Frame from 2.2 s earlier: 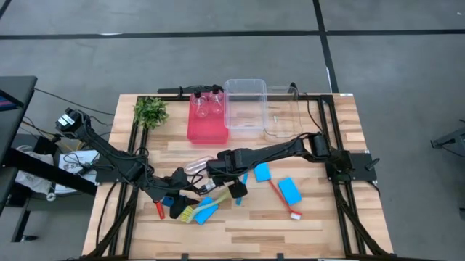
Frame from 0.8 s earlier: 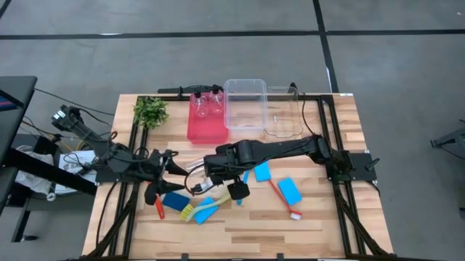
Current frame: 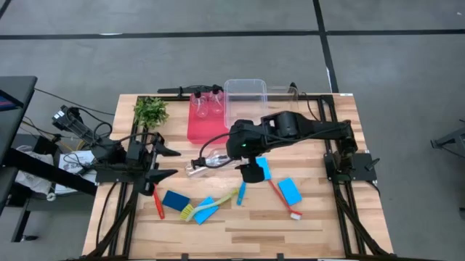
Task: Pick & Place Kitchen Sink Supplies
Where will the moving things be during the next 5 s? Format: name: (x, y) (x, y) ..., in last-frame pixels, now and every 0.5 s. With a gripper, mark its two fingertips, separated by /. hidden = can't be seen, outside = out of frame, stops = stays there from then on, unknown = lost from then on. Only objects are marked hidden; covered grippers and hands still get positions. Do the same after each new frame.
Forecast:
clear pump bottle: (211, 161) (214, 162) (212, 163) (210, 164) (208, 164) (208, 164) (208, 164) (207, 164) (200, 172) (202, 183) (210, 186)
clear pump bottle: (205, 167) (205, 167) (206, 167) (206, 167) (206, 167) (206, 167) (206, 167) (206, 167) (204, 166) (203, 159) (203, 152)
left gripper: (182, 154)/(179, 170) (186, 150)/(186, 167) (192, 151)/(192, 169) (198, 154)/(197, 173) (200, 155)/(201, 173) (200, 156)/(201, 170) (200, 157)/(200, 168) (200, 156)/(200, 167) (200, 157)/(199, 167) (201, 161)/(201, 166) (204, 170)/(203, 176)
right gripper: (216, 154)/(219, 167) (218, 155)/(221, 169) (217, 156)/(220, 170) (215, 156)/(218, 171) (214, 157)/(217, 171) (214, 157)/(217, 171) (215, 156)/(217, 171) (216, 155)/(219, 172) (221, 152)/(225, 171) (229, 149)/(233, 171) (238, 149)/(241, 173)

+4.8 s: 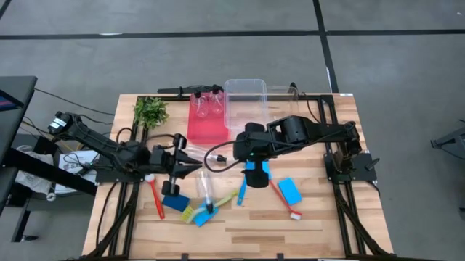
clear pump bottle: (205, 190) (217, 179) (221, 178) (221, 178) (222, 178) (221, 178) (221, 178) (221, 178) (217, 178) (216, 180) (217, 174)
left gripper: (203, 163)/(203, 166) (206, 179)/(203, 191) (203, 183)/(201, 194) (207, 190)/(203, 200) (211, 194)/(207, 203) (218, 195)/(212, 204) (221, 195)/(214, 204) (223, 194)/(216, 204) (223, 195)/(216, 204) (222, 197)/(215, 204) (222, 191)/(215, 197)
right gripper: (235, 148)/(239, 172) (242, 151)/(243, 175) (267, 146)/(260, 174) (285, 158)/(272, 178) (303, 173)/(286, 184) (302, 175)/(287, 184) (302, 176)/(288, 184) stops

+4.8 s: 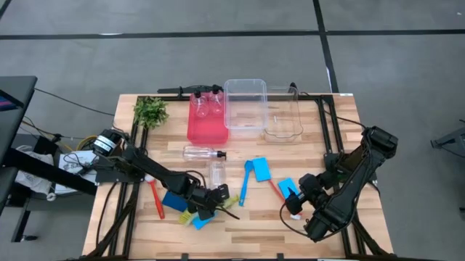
clear pump bottle: (217, 179) (217, 167) (216, 159) (207, 151) (211, 133) (208, 118) (208, 118) (208, 117) (207, 114) (211, 110) (215, 111)
clear pump bottle: (201, 154) (201, 157) (201, 163) (201, 170) (200, 174) (201, 173) (201, 167) (201, 161) (201, 157) (201, 158) (201, 163)
left gripper: (222, 196)/(214, 202) (222, 183)/(215, 189) (223, 173)/(222, 182) (209, 148)/(211, 159) (211, 123)/(214, 134) (208, 104)/(212, 112) (207, 103)/(212, 111) (207, 102)/(211, 109) (205, 99)/(210, 105) (209, 95)/(214, 102) (214, 95)/(220, 101)
right gripper: (301, 178)/(288, 187) (300, 179)/(287, 188) (299, 181)/(285, 191) (298, 180)/(283, 190) (294, 176)/(280, 183) (295, 168)/(283, 173) (280, 162)/(274, 175) (266, 156)/(265, 177) (272, 151)/(276, 175) (298, 145)/(304, 167) (303, 144)/(310, 165)

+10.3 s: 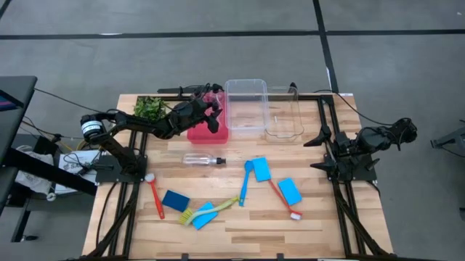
clear pump bottle: (201, 159) (201, 165) (201, 165) (201, 162) (202, 158) (202, 159) (201, 163) (201, 163) (197, 163) (186, 165) (180, 158)
left gripper: (214, 102)/(222, 109) (215, 104)/(223, 111) (214, 104)/(220, 111) (211, 109)/(217, 117) (213, 121)/(217, 131) (220, 144)/(223, 154) (222, 156)/(224, 168) (221, 160)/(222, 172) (219, 164)/(220, 176) (213, 175)/(214, 187) (207, 186)/(209, 197)

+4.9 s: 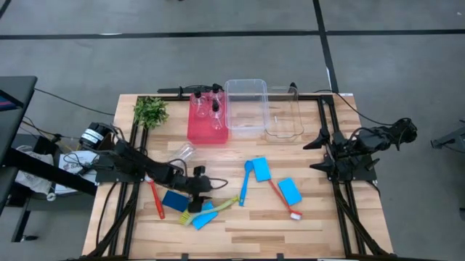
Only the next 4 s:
clear pump bottle: (180, 157) (181, 159) (183, 160) (185, 166) (188, 172) (193, 175) (199, 180) (204, 185) (211, 193)
left gripper: (210, 186)/(211, 198) (196, 183)/(200, 193) (182, 179)/(188, 188) (175, 177)/(182, 186) (174, 179)/(180, 187) (177, 181)/(181, 188) (182, 184)/(185, 191) (187, 187)/(189, 193) (195, 189)/(194, 194)
right gripper: (302, 148)/(309, 167) (302, 149)/(308, 167) (302, 149)/(308, 167) (302, 150)/(308, 168) (302, 152)/(309, 169) (303, 151)/(310, 168) (304, 148)/(312, 165) (305, 145)/(314, 162) (308, 140)/(321, 157)

